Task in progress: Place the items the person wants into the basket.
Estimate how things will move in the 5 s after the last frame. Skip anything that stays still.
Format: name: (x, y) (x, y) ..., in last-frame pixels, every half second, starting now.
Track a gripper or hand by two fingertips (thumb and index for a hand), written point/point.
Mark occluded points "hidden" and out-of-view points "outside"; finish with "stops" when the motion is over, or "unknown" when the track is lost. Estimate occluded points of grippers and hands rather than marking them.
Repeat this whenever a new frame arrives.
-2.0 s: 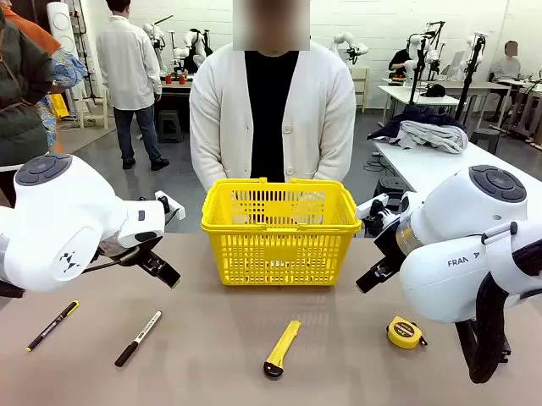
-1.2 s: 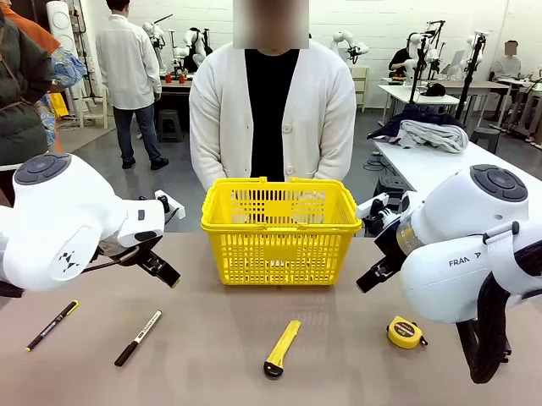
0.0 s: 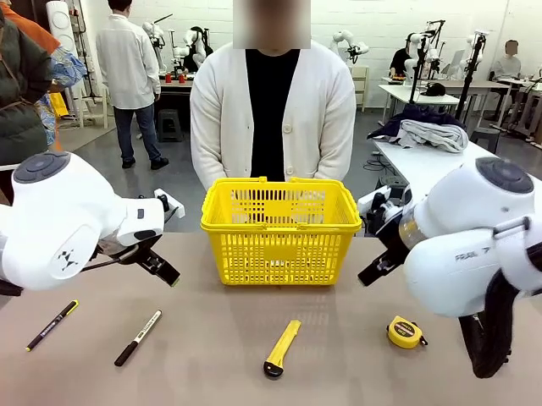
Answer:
hand on the left: outside outside outside outside outside outside outside (190, 200)/(188, 208) (150, 226)/(131, 241) (116, 252)/(83, 275) (118, 253)/(85, 275)
robot's left gripper: (174, 282)/(147, 263) (136, 230)/(108, 205) (99, 202)/(69, 173) (94, 206)/(71, 180) outside outside outside stops
robot's right gripper: (390, 263)/(362, 282) (463, 203)/(426, 227) (510, 180)/(469, 208) (507, 185)/(481, 202) outside outside outside outside stops

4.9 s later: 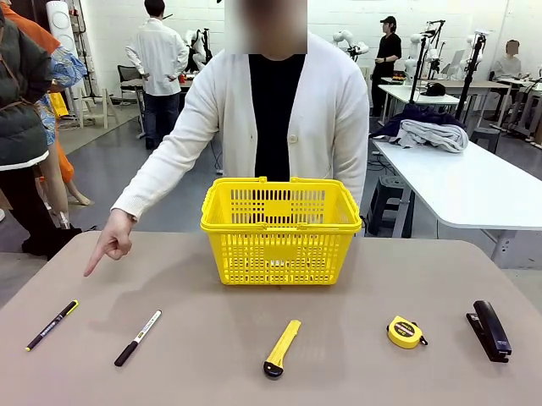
hand on the left: (118, 253)/(85, 276) (119, 252)/(86, 274) (119, 254)/(88, 277) (120, 255)/(89, 279) (120, 255)/(88, 279) (119, 255)/(88, 278) (141, 247)/(116, 267) (209, 227)/(206, 233) outside outside outside
robot's left gripper: outside outside (18, 232)/outside (43, 288)/(14, 268) (67, 290)/(38, 277) (67, 290)/(39, 277) (68, 300)/(41, 286) (75, 323)/(49, 308) (78, 320)/(51, 306) (75, 320)/(56, 311) (74, 319)/(58, 312)

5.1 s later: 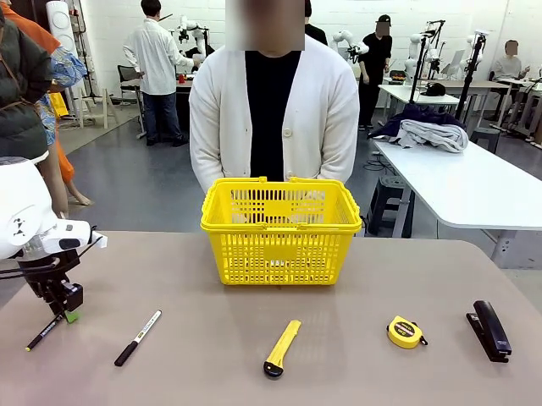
black and yellow highlighter pen: (53, 326) (52, 324) (46, 302) (22, 241) (14, 215) (15, 211) (105, 189) (228, 170) (264, 175) (264, 178) (265, 186)
robot's left gripper: (70, 318)/(61, 314) (68, 317)/(65, 315) (66, 307)/(62, 305) (38, 241)/(35, 238) (26, 214)/(23, 211) (27, 214)/(23, 211) (120, 186)/(118, 182) (249, 174)/(249, 170) (280, 181)/(280, 178) stops

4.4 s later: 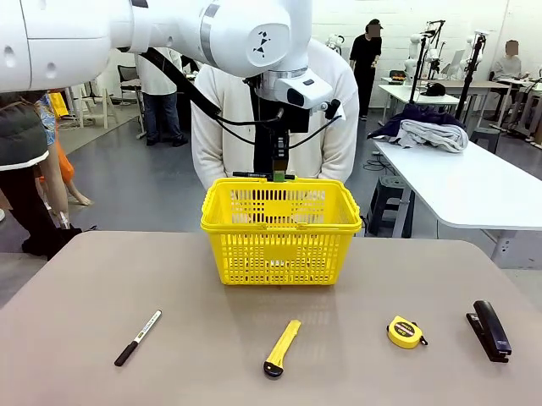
black and yellow highlighter pen: (263, 176) (265, 184) (267, 193) (266, 209) (270, 223) (273, 232) (274, 233) (274, 257) (274, 261) stops
robot's left gripper: (279, 182)/(279, 178) (280, 181)/(280, 178) (282, 198)/(283, 196) (279, 217)/(279, 215) (283, 230)/(283, 227) (284, 236)/(284, 230) (286, 238)/(286, 223) (285, 240)/(285, 224) (285, 231)/(285, 215) (249, 152)/(252, 138) (155, 175)/(158, 160)

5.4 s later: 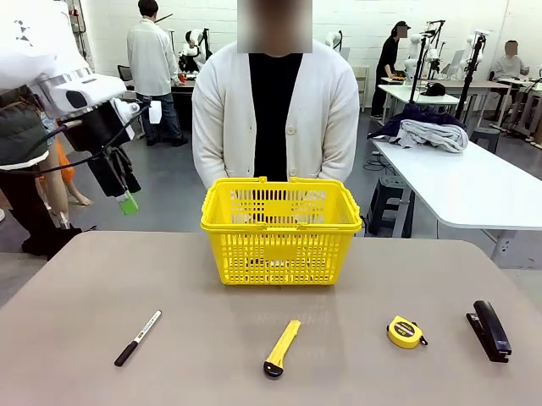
hand on the right: outside outside outside outside outside outside outside (392, 233)/(404, 253) (393, 248)/(404, 270) (395, 266)/(403, 292) (390, 267)/(397, 295)
robot's left gripper: (134, 212)/(138, 194) (133, 209)/(137, 191) (100, 199)/(115, 180) outside outside stops

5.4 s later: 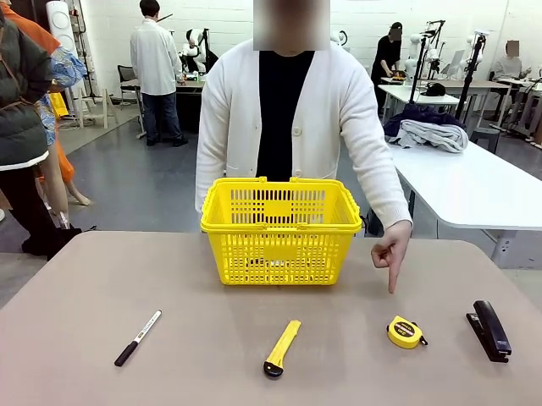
hand on the right: (384, 265)/(391, 293) (382, 264)/(391, 291) (384, 263)/(391, 290) (384, 261)/(392, 288) (377, 245)/(381, 267) (361, 211)/(359, 223) outside outside outside outside outside
robot's right gripper: outside (485, 241)/(450, 249) (466, 245)/(432, 255) (468, 246)/(433, 256) (451, 294)/(409, 300) (434, 313)/(397, 327) (423, 312)/(389, 325) (423, 325)/(389, 337) (413, 332)/(392, 341) stops

